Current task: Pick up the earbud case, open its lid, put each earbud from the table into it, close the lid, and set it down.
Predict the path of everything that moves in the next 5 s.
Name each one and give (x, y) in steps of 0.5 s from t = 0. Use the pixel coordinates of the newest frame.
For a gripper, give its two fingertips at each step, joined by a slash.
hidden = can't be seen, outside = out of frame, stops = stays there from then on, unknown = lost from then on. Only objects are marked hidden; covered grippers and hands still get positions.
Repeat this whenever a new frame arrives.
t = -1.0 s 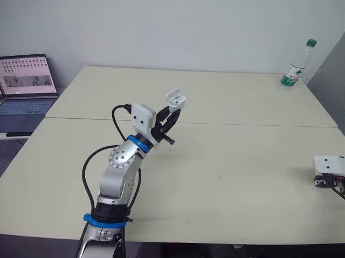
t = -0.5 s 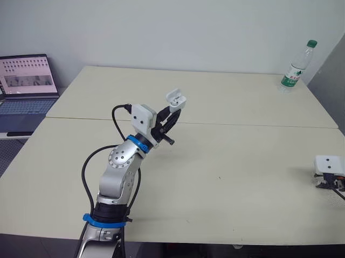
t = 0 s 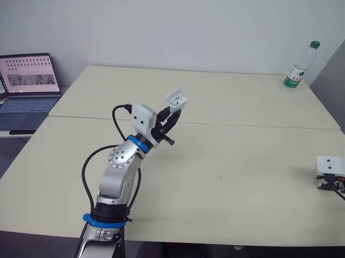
white earbud case: (177, 101) (177, 101) (177, 101) (177, 102) (178, 104) (185, 100) (187, 100) (187, 100) (188, 103) (194, 114) (195, 118)
white earbud: hidden hidden hidden hidden (203, 86) (188, 84) (192, 92) (191, 97) (192, 102) (199, 113) (199, 117)
white earbud: (175, 103) (175, 103) (176, 103) (175, 103) (176, 105) (183, 101) (184, 102) (185, 102) (186, 105) (192, 116) (193, 119)
left gripper: (173, 106)/(181, 110) (173, 106)/(181, 110) (174, 106)/(181, 110) (173, 107)/(181, 110) (174, 109)/(182, 113) (181, 105)/(189, 109) (182, 105)/(190, 109) (183, 105)/(191, 109) (183, 108)/(191, 112) (188, 118)/(195, 124) (189, 121)/(195, 127)
right gripper: (320, 180)/(322, 176) (321, 181)/(323, 178) (322, 183)/(324, 179) (292, 178)/(294, 173) (198, 89)/(202, 83) (183, 87)/(188, 81) (189, 94)/(194, 89) (188, 97)/(196, 89) (206, 81)/(214, 75) (193, 89)/(195, 85) (192, 101)/(193, 98)

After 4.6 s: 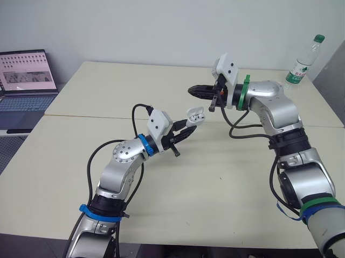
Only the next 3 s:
white earbud case: (196, 117) (195, 118) (195, 118) (195, 119) (194, 121) (191, 149) (186, 160)
left gripper: (190, 120)/(196, 126) (189, 121)/(195, 127) (189, 121)/(195, 127) (189, 122)/(196, 128) (188, 123)/(196, 128) (190, 149)/(194, 153) (189, 159)/(192, 163)
right gripper: (188, 91)/(189, 89) (193, 103)/(194, 101) (194, 108)/(195, 106) (192, 106)/(193, 103) (195, 111)/(196, 107) (212, 160)/(214, 136) (212, 166)/(216, 139)

